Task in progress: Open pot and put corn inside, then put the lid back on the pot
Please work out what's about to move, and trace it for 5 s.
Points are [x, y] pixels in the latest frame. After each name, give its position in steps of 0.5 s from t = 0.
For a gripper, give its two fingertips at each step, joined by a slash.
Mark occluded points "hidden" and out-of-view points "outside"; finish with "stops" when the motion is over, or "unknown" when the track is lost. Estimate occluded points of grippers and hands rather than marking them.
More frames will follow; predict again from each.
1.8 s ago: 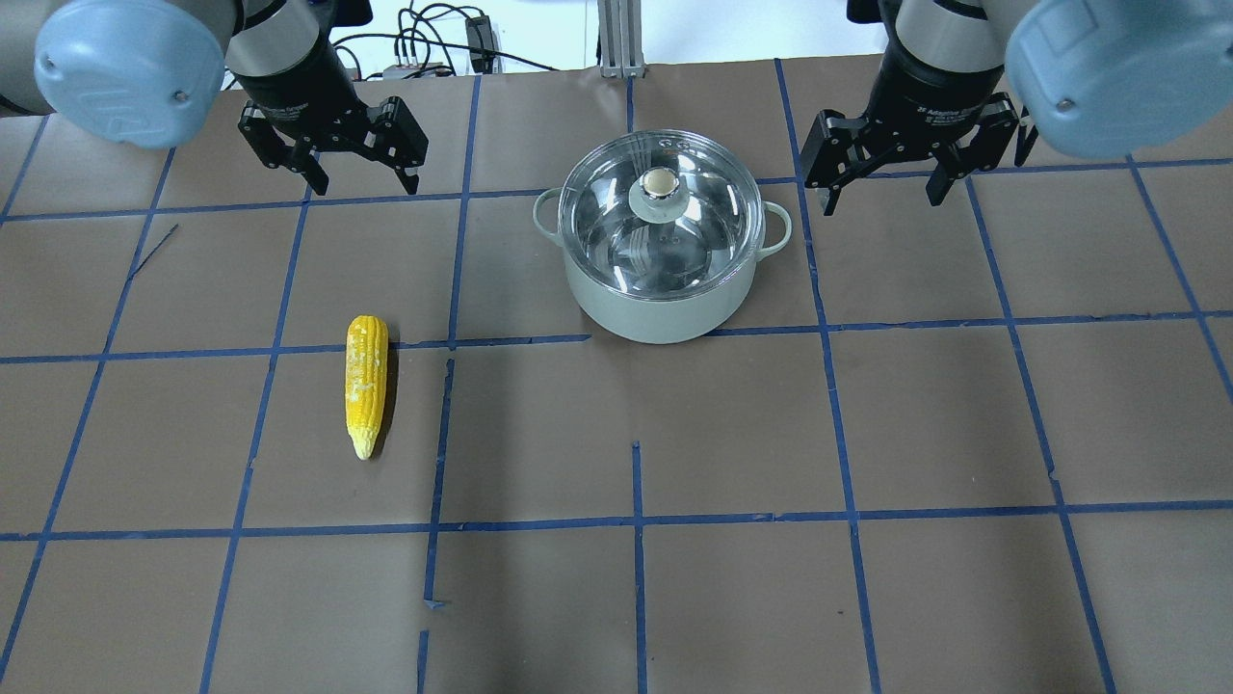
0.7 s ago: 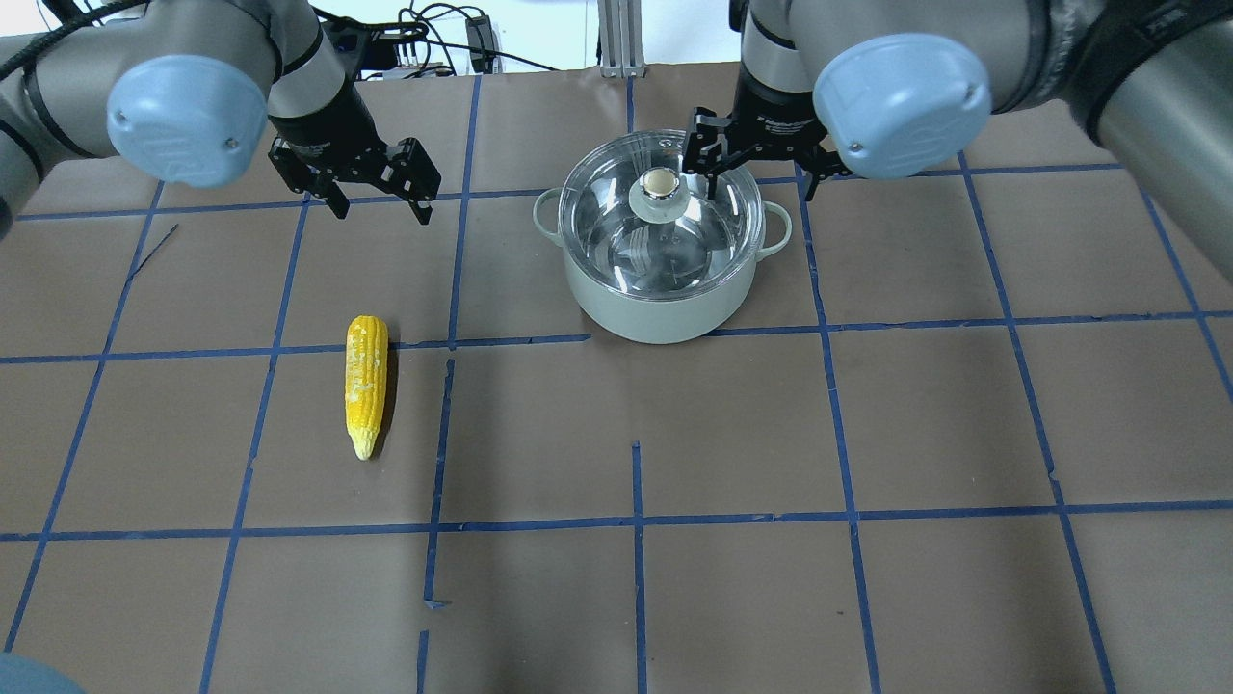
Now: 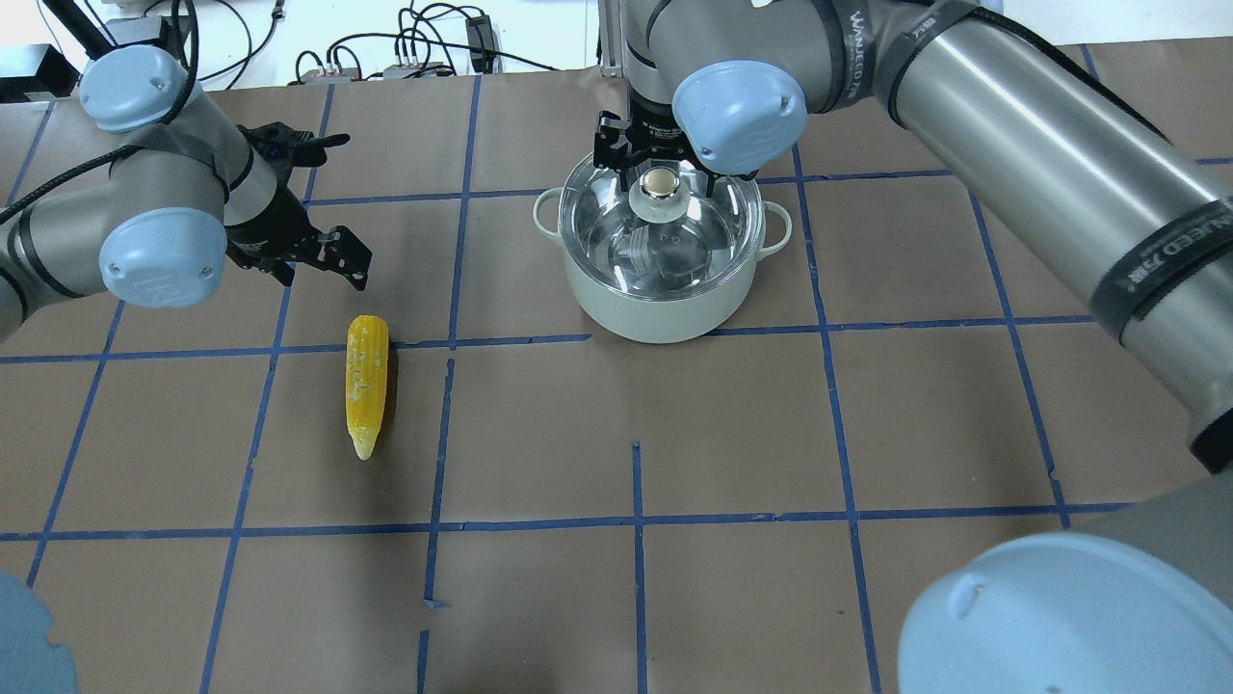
glass pot lid: [661, 214] [661, 214] [661, 214] [661, 207] [678, 176] [779, 135] [884, 131] [936, 156] [957, 181] stops
yellow corn cob: [366, 384] [366, 384] [366, 384] [366, 384] [366, 384] [362, 374] [347, 331] [384, 247] [520, 183] [646, 210] [656, 220]
robot's left gripper: [295, 279]/[362, 283] [294, 309]/[362, 301] [310, 322]/[379, 312] [327, 339]/[394, 329] [332, 341]/[395, 333] [360, 338]/[387, 333] [329, 275]/[344, 272] [385, 139]/[400, 136] [538, 132]/[552, 129] [632, 152]/[645, 149] [638, 170]/[666, 164]
robot's right gripper: [629, 187]/[705, 194] [623, 187]/[698, 193] [629, 192]/[696, 195] [643, 192]/[683, 194] [646, 145]/[689, 148] [757, 102]/[802, 101] [888, 107]/[932, 101] [928, 144]/[971, 138] [936, 165]/[980, 160] stops

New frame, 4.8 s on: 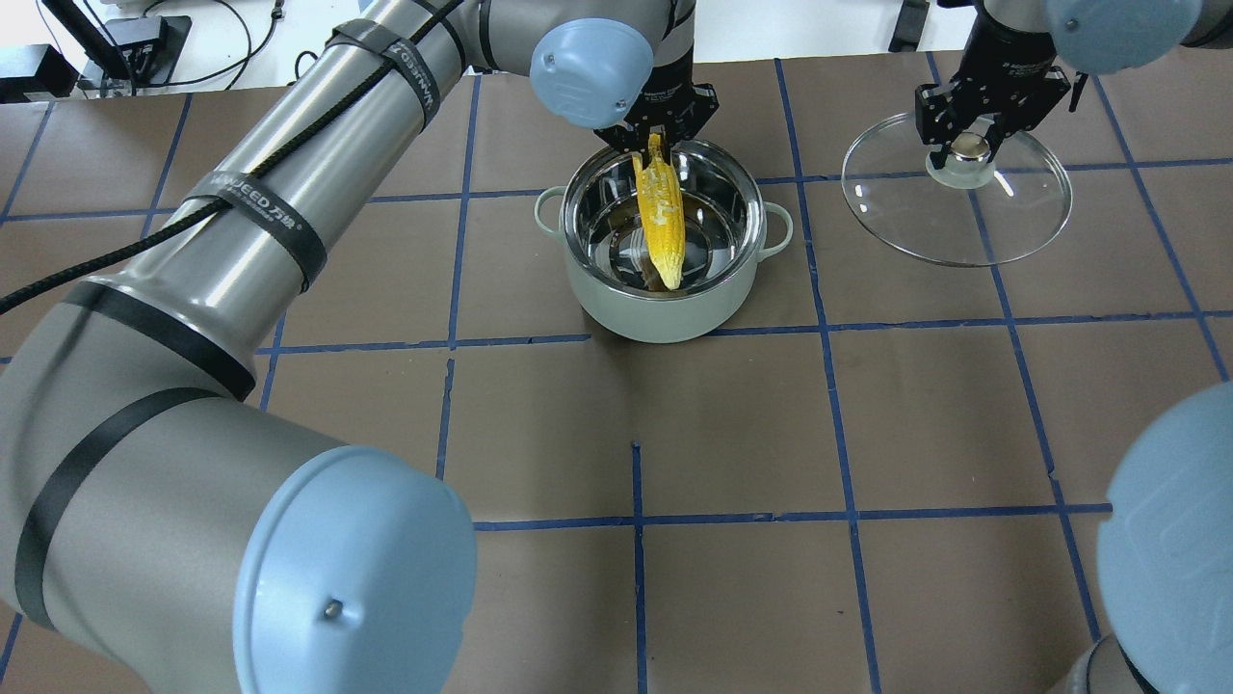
glass pot lid: [956, 189] [957, 185] [948, 173] [868, 163] [771, 157] [732, 161] [692, 164] [674, 180] [662, 196] [660, 205] [660, 209]
robot's left gripper: [644, 162]/[659, 159] [599, 160]/[665, 149] [492, 120]/[569, 119] [358, 115]/[441, 111] [309, 160]/[392, 158] [296, 170]/[381, 173] [302, 197]/[391, 189] [307, 201]/[394, 189] [303, 213]/[393, 201] [312, 245]/[400, 233] [315, 253]/[401, 242]
robot's right gripper: [935, 166]/[979, 160] [936, 163]/[979, 158] [917, 145]/[962, 141] [822, 122]/[869, 120] [732, 125]/[778, 126] [681, 121]/[726, 122] [669, 134]/[712, 136] [643, 159]/[685, 162] [635, 172]/[675, 176] [636, 179]/[677, 182] [638, 185]/[679, 188]

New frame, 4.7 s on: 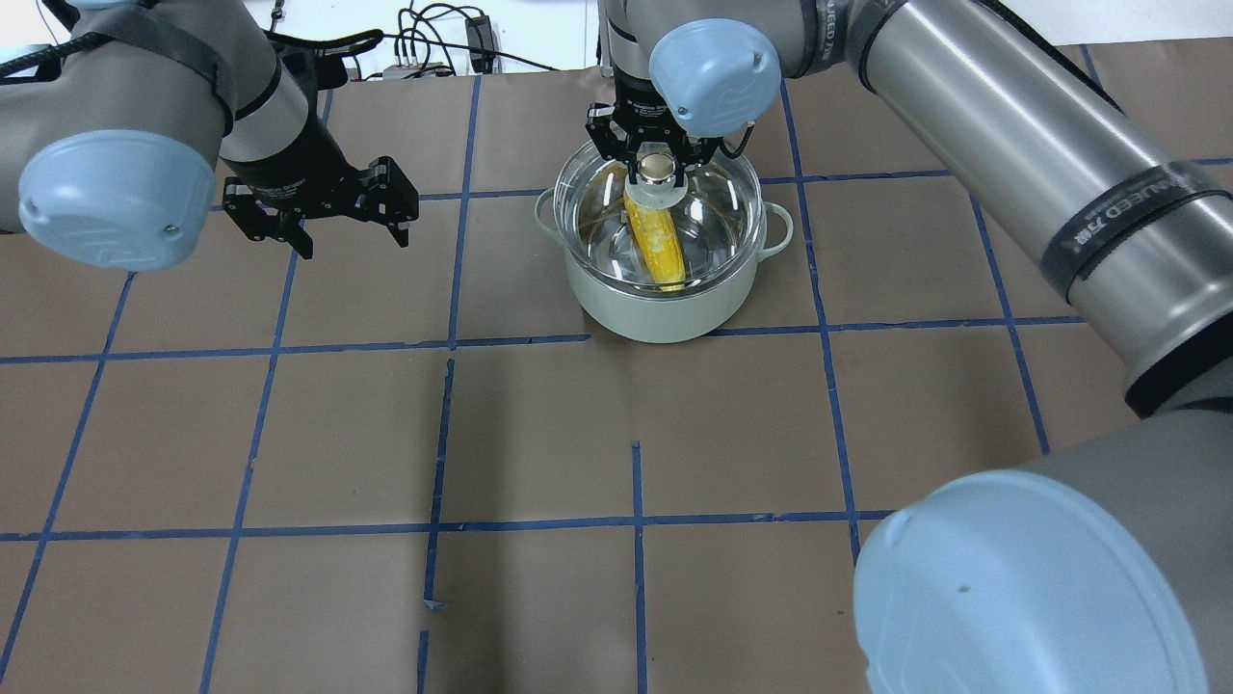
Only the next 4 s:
robot's right gripper: [636, 180]/[677, 183] [638, 184]/[678, 188] [640, 185]/[680, 189] [638, 188]/[679, 192] [640, 192]/[680, 196] [629, 184]/[693, 191] [680, 136]/[758, 139] [781, 168]/[871, 160] [858, 185]/[956, 174]

